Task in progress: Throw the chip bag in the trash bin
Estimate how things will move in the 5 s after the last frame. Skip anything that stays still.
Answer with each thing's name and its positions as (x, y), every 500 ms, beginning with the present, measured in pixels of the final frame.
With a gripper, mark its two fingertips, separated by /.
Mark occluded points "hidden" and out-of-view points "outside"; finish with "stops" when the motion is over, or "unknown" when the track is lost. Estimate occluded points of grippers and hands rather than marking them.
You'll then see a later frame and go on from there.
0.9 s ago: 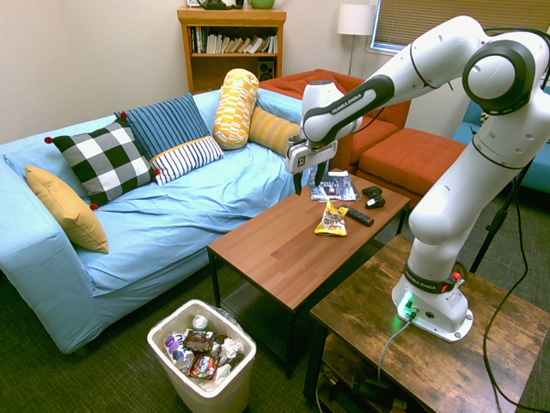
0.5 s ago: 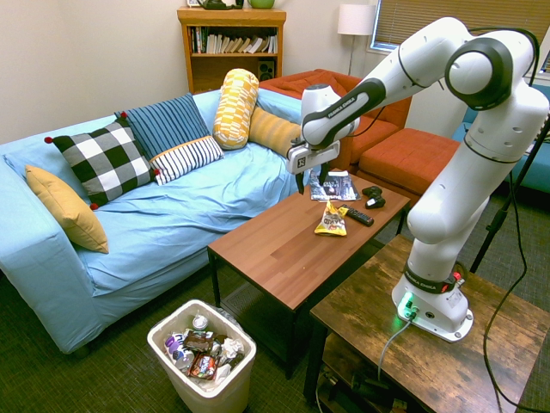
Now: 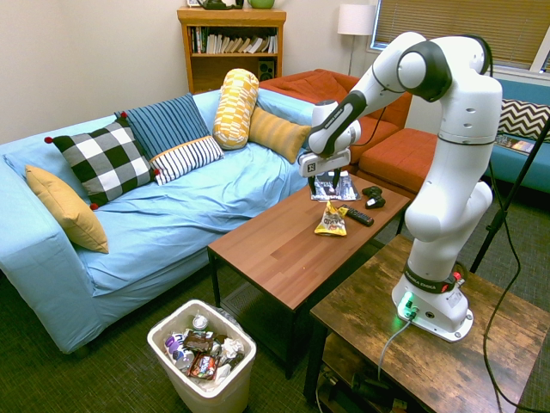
yellow chip bag: (331, 221) (331, 221) (331, 221) (332, 221) (333, 221) (331, 221) (289, 236) (246, 251) (218, 291) (215, 314) (211, 333)
robot gripper: (315, 194)/(334, 188) (317, 205)/(337, 200) (318, 210)/(336, 205) (318, 214)/(335, 210) (321, 212)/(331, 209) (321, 210)/(325, 209) (277, 224)/(280, 222) (234, 237)/(236, 236) (204, 278)/(206, 276) (200, 303)/(202, 301) (196, 307)/(204, 297)

